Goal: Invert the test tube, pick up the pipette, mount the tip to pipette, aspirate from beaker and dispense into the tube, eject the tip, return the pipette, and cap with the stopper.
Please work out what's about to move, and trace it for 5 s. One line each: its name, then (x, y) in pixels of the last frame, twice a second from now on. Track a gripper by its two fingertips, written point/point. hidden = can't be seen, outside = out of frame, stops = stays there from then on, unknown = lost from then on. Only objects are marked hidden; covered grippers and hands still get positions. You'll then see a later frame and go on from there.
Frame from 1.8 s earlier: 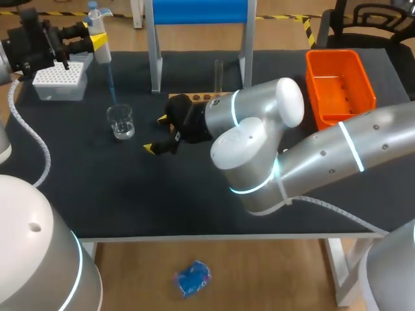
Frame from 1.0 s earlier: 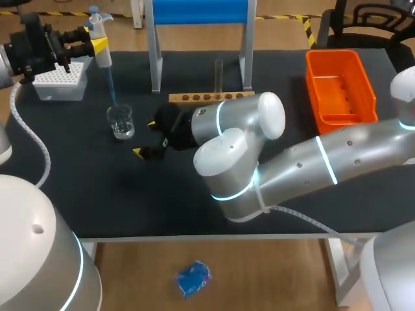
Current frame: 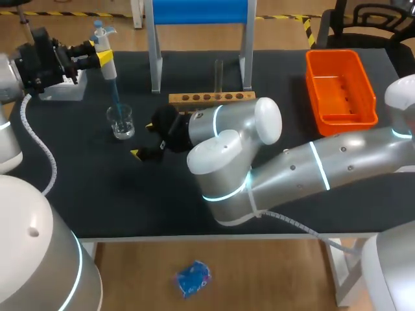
white pipette with blue tip: (108, 69) (110, 73) (111, 77) stops
robot's left gripper: (108, 45)/(111, 51) (110, 53)/(114, 59) (112, 57)/(115, 62) stops
robot's right gripper: (131, 153)/(145, 131) (131, 153)/(144, 131) (131, 153)/(144, 131) (131, 153)/(144, 131) (131, 153)/(145, 131) (131, 153)/(145, 131) (131, 153)/(144, 131) (130, 157)/(143, 132) (135, 148)/(148, 121) (145, 115)/(158, 87) (150, 102)/(160, 74)

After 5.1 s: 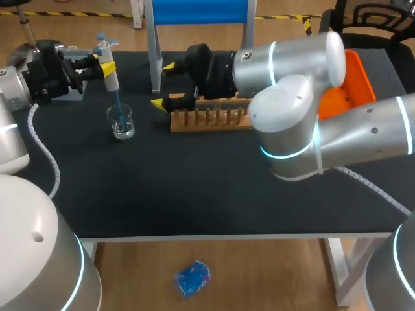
robot's right gripper: (151, 102)/(160, 74) (153, 97)/(158, 70) (154, 91)/(156, 64) (150, 80)/(149, 52) (141, 68)/(139, 42) (133, 54)/(129, 31) (120, 31)/(118, 25) (119, 31)/(119, 31) (103, 27)/(103, 27) (97, 32)/(97, 31) (97, 35)/(97, 35)

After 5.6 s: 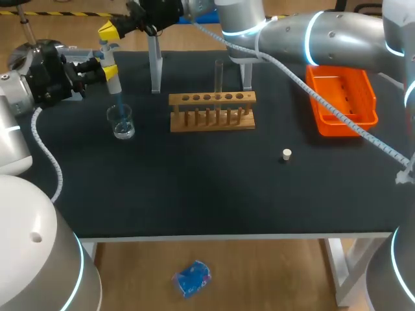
robot's right gripper: (98, 37)/(98, 37) (99, 39)/(99, 39) (100, 42)/(100, 42) (101, 44)/(101, 44) (97, 39)/(97, 39) (93, 29)/(93, 29) (106, 19)/(100, 11) (142, 20)/(129, 0) (161, 23)/(149, 2) (177, 25)/(166, 5) (227, 44)/(217, 23)

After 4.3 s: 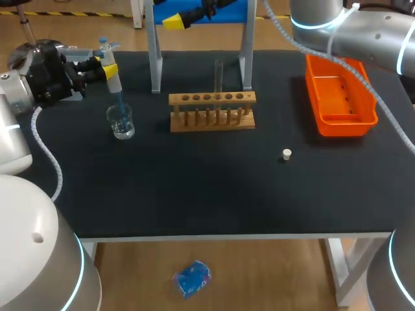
white pipette with blue tip: (113, 82) (113, 82) (113, 82) (113, 82) (113, 82) (113, 82) (113, 82) (113, 82) (113, 82) (112, 79) (109, 73)
robot's left gripper: (112, 60)/(116, 65) (112, 60)/(116, 65) (112, 60)/(116, 65) (112, 60)/(116, 65) (112, 60)/(116, 65) (112, 60)/(116, 65) (112, 60)/(116, 65) (112, 60)/(116, 65) (112, 60)/(116, 65) (111, 58)/(114, 63) (108, 51)/(112, 56)
robot's right gripper: (162, 25)/(151, 4) (208, 33)/(198, 13) (247, 60)/(239, 38) (251, 65)/(243, 43) (247, 75)/(237, 53) (240, 81)/(233, 60) (236, 83)/(229, 63) stops

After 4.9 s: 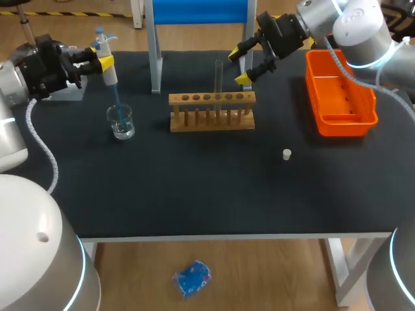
white pipette with blue tip: (109, 75) (107, 65) (112, 38) (150, 17) (192, 3) (212, 2) (217, 2) (219, 1) (218, 1) (216, 2) (214, 8)
robot's left gripper: (108, 51)/(112, 57) (108, 48)/(112, 54) (111, 13)/(116, 20) outside outside outside outside outside outside outside outside

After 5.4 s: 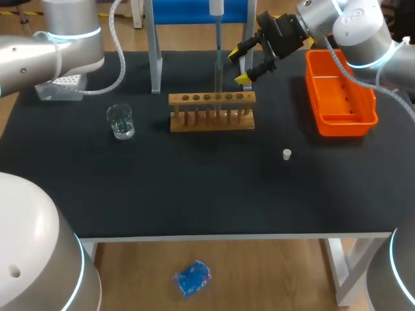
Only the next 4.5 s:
white pipette with blue tip: (217, 10) (218, 8) (219, 7) (215, 8) (212, 11) (215, 15) (215, 16) (216, 17) (216, 20) (216, 23)

